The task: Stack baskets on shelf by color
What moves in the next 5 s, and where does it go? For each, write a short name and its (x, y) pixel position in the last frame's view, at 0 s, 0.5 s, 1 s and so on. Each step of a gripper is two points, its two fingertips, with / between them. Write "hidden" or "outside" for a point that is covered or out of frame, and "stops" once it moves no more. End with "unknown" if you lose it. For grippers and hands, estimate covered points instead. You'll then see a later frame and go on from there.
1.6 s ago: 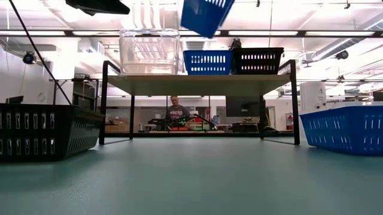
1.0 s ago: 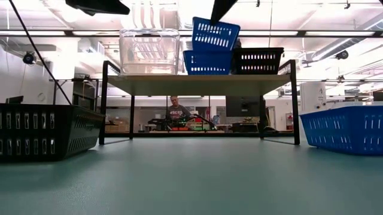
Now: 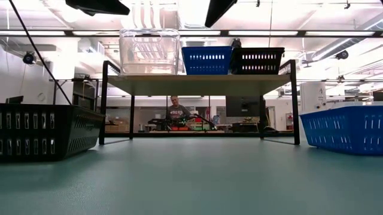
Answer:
robot's left gripper: (134, 11)/(134, 11) (134, 11)/(134, 11) (135, 9)/(135, 8) (137, 2)/(137, 2) outside outside outside outside outside stops
robot's right gripper: (210, 27)/(211, 28) (210, 13)/(210, 14) (229, 1)/(227, 2) (212, 8)/(211, 9) (245, 23)/(245, 23) (267, 29)/(266, 29) (316, 27)/(302, 35) (282, 37)/(280, 37) (276, 46)/(276, 46) (278, 38)/(278, 38) (278, 43)/(278, 43)

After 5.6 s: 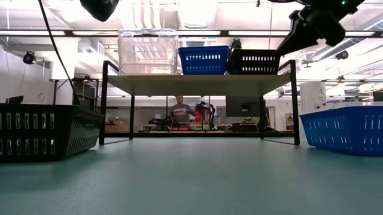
black slotted basket: (45, 131) (45, 131) (45, 131) (45, 131) (45, 131) (45, 131) (53, 123) (96, 81) (139, 39) (180, 5) (211, 4)
robot's left gripper: outside outside outside (36, 41)/(36, 41) (77, 35)/(77, 35) (73, 34)/(73, 34) (71, 36)/(71, 36) (73, 34)/(73, 34) (76, 32)/(76, 32) stops
robot's right gripper: (276, 53)/(276, 53) (267, 44)/(267, 44) (254, 31)/(254, 31) (215, 25)/(214, 26) (155, 25)/(151, 30) (74, 68)/(81, 68) (26, 108)/(38, 102) (47, 114)/(47, 113) (186, 33)/(186, 33) outside outside

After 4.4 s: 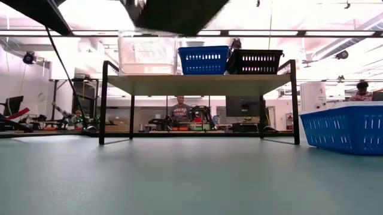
black slotted basket: (174, 5) (205, 4) (235, 15) (253, 37) (254, 48) (254, 56) (254, 60) stops
robot's left gripper: (76, 31)/(76, 31) (77, 31)/(77, 31) (77, 31)/(77, 31) (80, 29)/(80, 29) (81, 29)/(81, 29) (81, 29)/(81, 29) (85, 26)/(85, 26) outside outside stops
robot's right gripper: outside outside (245, 2)/(245, 2) (262, 28)/(262, 28) (259, 39)/(259, 39) (257, 46)/(256, 47) (264, 6)/(260, 14) outside outside outside outside

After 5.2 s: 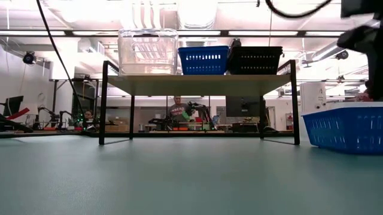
blue slotted basket: (355, 130) (312, 77) (268, 24) (235, 10) (211, 23) (206, 31) (206, 39) (205, 50) (204, 53) (204, 57) (205, 58)
robot's right gripper: outside/(382, 92) outside outside outside (203, 10)/(203, 10) (202, 25)/(202, 25) (203, 31)/(204, 32) (197, 15)/(199, 17) (194, 28)/(194, 28) (219, 45)/(219, 45) (224, 49)/(224, 49)

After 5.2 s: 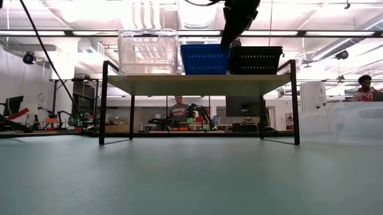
frosted plastic bin: (352, 123) (352, 123) (352, 123) (352, 123) (352, 123) (352, 123) (352, 123) (346, 120) (316, 115) (312, 127) (316, 127)
robot's right gripper: (224, 49)/(224, 49) (233, 35)/(233, 35) (295, 21)/(295, 21) (338, 60)/(338, 60) (346, 90)/(350, 90) (336, 99)/(341, 96) (336, 107)/(338, 104) (351, 100)/(351, 100) outside outside outside

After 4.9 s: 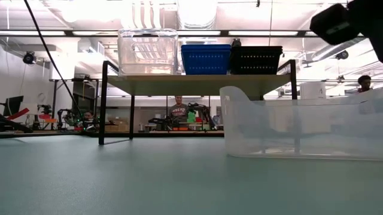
frosted plastic bin: (316, 127) (316, 127) (316, 127) (316, 127) (291, 102) (266, 76) hidden hidden hidden hidden (154, 37)
robot's left gripper: outside outside (187, 38)/(187, 38) (231, 71)/(211, 85) (239, 99)/(226, 110) (238, 77)/(238, 77) outside outside outside outside (173, 8)/(173, 8)
robot's right gripper: outside outside/(369, 15) outside outside outside outside outside outside outside stops

